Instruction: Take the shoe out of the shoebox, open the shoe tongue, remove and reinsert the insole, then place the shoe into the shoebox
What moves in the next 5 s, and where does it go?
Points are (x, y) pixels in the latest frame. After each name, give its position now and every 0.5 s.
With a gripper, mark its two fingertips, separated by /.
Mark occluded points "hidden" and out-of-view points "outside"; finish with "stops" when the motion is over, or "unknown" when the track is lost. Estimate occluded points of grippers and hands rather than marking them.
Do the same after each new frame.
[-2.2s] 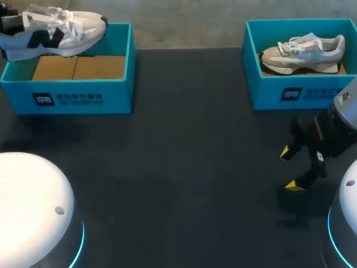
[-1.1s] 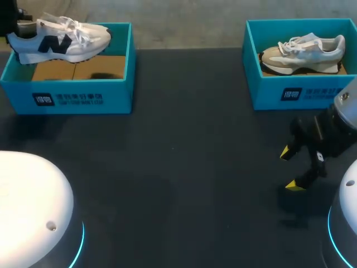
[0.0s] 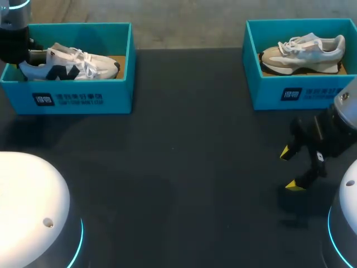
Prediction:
white sneaker with black logo: (68, 65) (67, 68) (68, 71) (71, 75) (73, 75) (75, 76) (76, 76) stops
robot's left gripper: (22, 67)/(18, 66) (22, 69)/(17, 68) (24, 73)/(19, 73) (28, 78)/(24, 78) (30, 82)/(26, 81) (34, 83)/(30, 83) (36, 83)/(32, 83) (39, 84)/(30, 83) (46, 75)/(24, 75) (46, 60)/(20, 61) (40, 48)/(10, 50)

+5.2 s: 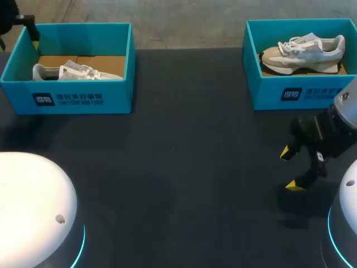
robot's right gripper: (289, 188)/(284, 161) (289, 187)/(284, 160) (291, 155)/(293, 130) (291, 121)/(300, 102) (291, 103)/(307, 86) (308, 60)/(334, 48) (309, 53)/(341, 50) (315, 31)/(346, 32) (318, 35)/(348, 35) (318, 38)/(346, 34) (322, 38)/(345, 33)

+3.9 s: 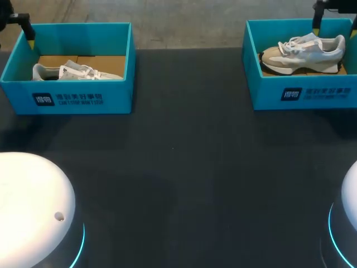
robot's right gripper: (318, 35)/(349, 36) (318, 37)/(346, 35) (323, 37)/(344, 33) (326, 38)/(342, 34) (332, 40)/(344, 37) (332, 43)/(346, 40) (331, 46)/(348, 43) (332, 48)/(349, 45) (331, 50)/(346, 48) (330, 54)/(345, 51) (335, 55)/(342, 54)

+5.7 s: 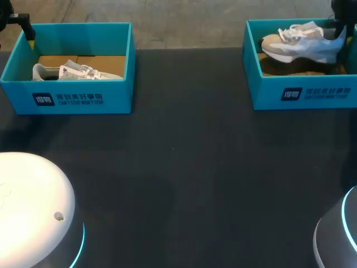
white and beige sneaker: (303, 44) (311, 28) (311, 15) (303, 12) (281, 36) (271, 49) (256, 73) (233, 103) (214, 126) (190, 156) (178, 168)
robot's right gripper: (341, 44)/(345, 43) (354, 26)/outside outside outside (334, 41)/(339, 41) (329, 50)/(334, 49) (312, 80)/(317, 79) (282, 118)/(287, 117) (275, 121)/(280, 121) (247, 155)/(252, 155) (233, 169)/(238, 168)

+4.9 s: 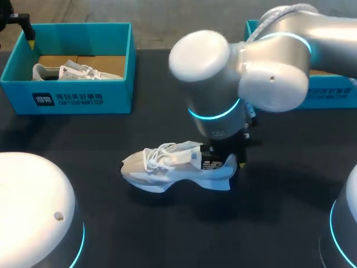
white and beige sneaker: (178, 167) (176, 174) (174, 179) stops
robot's right gripper: (235, 166)/(240, 166) (229, 173)/(233, 173) (228, 177)/(232, 176) (227, 179)/(231, 179) (218, 179)/(238, 177) (207, 167)/(239, 161) (212, 160)/(239, 144) (221, 160)/(241, 140) (245, 167)/(253, 144) (247, 167)/(253, 144) (245, 185)/(250, 160)

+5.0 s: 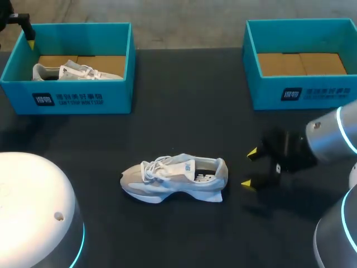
robot's right gripper: (245, 185)/(250, 160) (245, 188)/(248, 163) (256, 191)/(260, 167) (254, 194)/(256, 169) (237, 193)/(239, 169) (228, 193)/(231, 169) (218, 194)/(221, 170) (213, 194)/(214, 169) (208, 194)/(209, 170) (205, 195)/(205, 169) (204, 193)/(204, 171)

